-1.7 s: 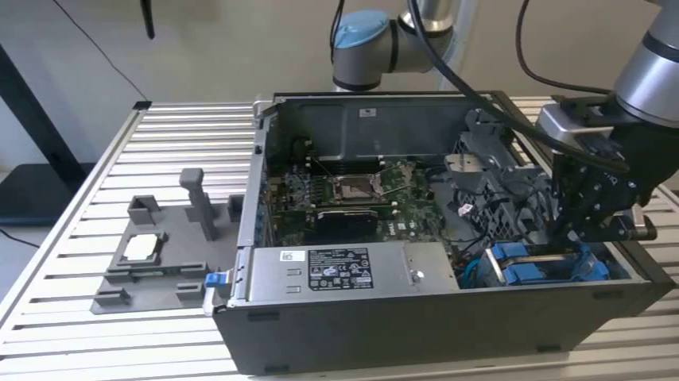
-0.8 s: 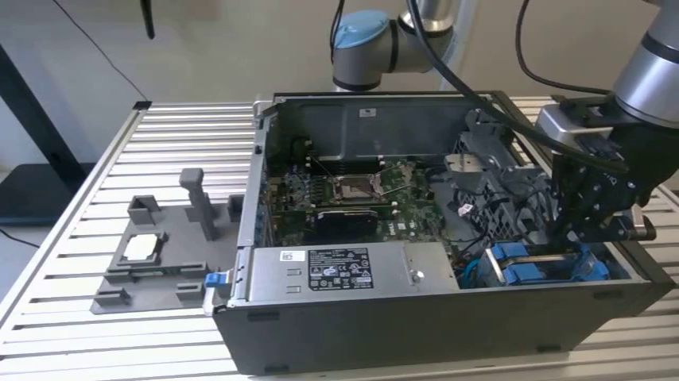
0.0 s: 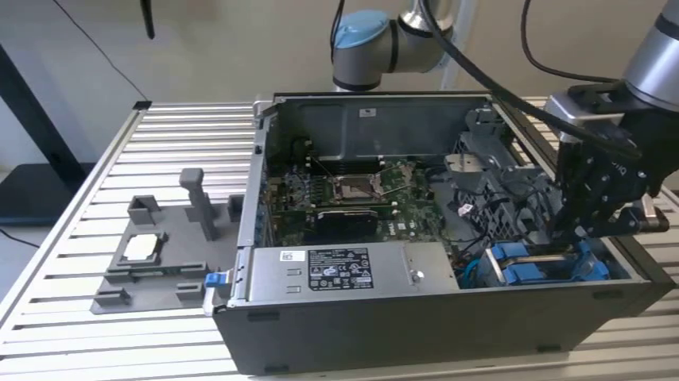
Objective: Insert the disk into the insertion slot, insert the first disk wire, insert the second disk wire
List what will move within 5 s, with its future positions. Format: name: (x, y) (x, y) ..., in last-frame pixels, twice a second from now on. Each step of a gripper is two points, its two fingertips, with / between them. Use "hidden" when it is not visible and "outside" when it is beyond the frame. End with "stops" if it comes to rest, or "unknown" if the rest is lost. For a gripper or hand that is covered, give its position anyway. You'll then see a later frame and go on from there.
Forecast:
gripper: (557, 226)/(565, 239) (566, 214)/(574, 226) (571, 207)/(579, 219) (566, 204)/(575, 215) (558, 201)/(566, 212) (549, 195)/(556, 207) (541, 191)/(549, 202) (538, 188)/(546, 199) (535, 188)/(544, 199) (533, 188)/(541, 199) (528, 188)/(537, 199)

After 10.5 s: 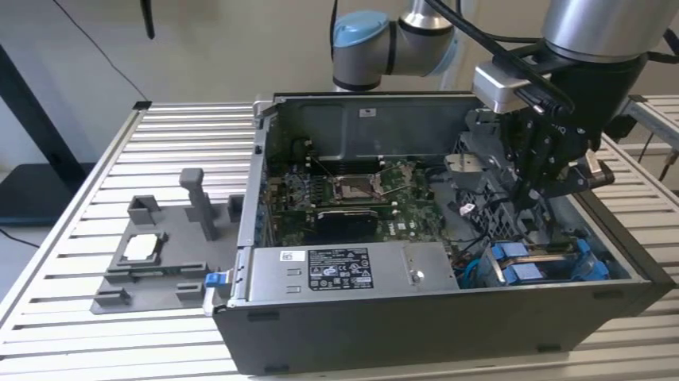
gripper: (518, 199)/(522, 203) (512, 196)/(520, 205) (509, 197)/(516, 205) (509, 197)/(516, 206) (511, 200)/(514, 203) (510, 202)/(513, 205) (512, 210)/(515, 214) (513, 218)/(516, 221) (517, 220)/(520, 224) stops

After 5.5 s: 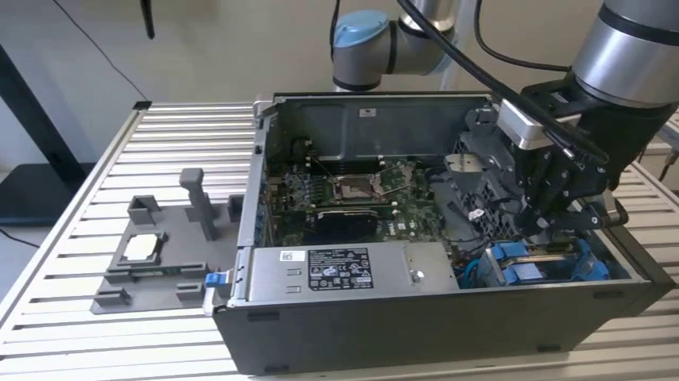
gripper: (525, 224)/(528, 228) (529, 227)/(532, 231) (526, 229)/(529, 233) (526, 230)/(529, 234) (528, 228)/(531, 232) (528, 226)/(531, 230) (529, 226)/(531, 230) (536, 230)/(538, 234) stops

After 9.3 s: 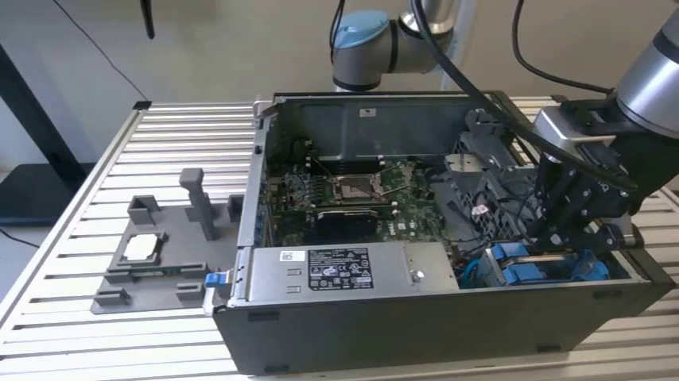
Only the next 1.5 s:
gripper: (535, 236)/(538, 241) (538, 229)/(543, 239) (546, 217)/(552, 227) (550, 211)/(556, 221)

